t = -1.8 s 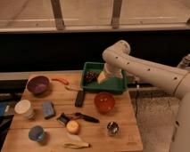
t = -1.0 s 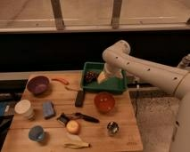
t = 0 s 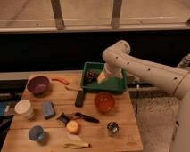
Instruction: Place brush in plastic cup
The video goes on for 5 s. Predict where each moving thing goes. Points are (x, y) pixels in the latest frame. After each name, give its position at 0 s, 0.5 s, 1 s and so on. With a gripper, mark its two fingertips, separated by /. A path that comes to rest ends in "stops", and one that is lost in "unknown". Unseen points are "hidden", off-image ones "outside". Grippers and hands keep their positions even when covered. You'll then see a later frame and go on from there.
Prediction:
robot's right gripper: (99, 82)/(118, 77) (99, 82)/(118, 77) (88, 84)/(104, 75) (69, 93)/(83, 79) (70, 94)/(84, 80) (68, 108)/(84, 95) (70, 115)/(86, 104) (73, 117)/(89, 107) (74, 118)/(89, 108) (73, 120)/(88, 109) (76, 118)/(86, 112)

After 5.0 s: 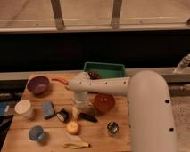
black-handled brush: (76, 116) (76, 114) (75, 109) (73, 101) (71, 93) (61, 92) (60, 94) (49, 105) (44, 114) (45, 117) (42, 118)
robot's right gripper: (76, 118)/(86, 112) (80, 115)/(81, 114) (80, 110)/(81, 110) (83, 100)/(84, 99) (74, 94)/(75, 94) (65, 93)/(66, 92) (63, 94)/(64, 94) (52, 105)/(53, 104) (49, 114)/(50, 113) (50, 117)/(50, 116) (47, 118)/(48, 116)

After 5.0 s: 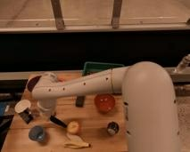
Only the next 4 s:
black-handled brush: (42, 118) (50, 120) (54, 121) (53, 121) (47, 124) (42, 127) (43, 126) (44, 126) (45, 125)
robot's right gripper: (47, 118)/(48, 116) (54, 120)/(55, 118) (59, 120)/(60, 118) (58, 119)/(58, 118) (52, 122)/(52, 120) (46, 125)/(47, 124) (47, 126)/(47, 123) (48, 130)/(50, 118) (47, 130)/(50, 118)

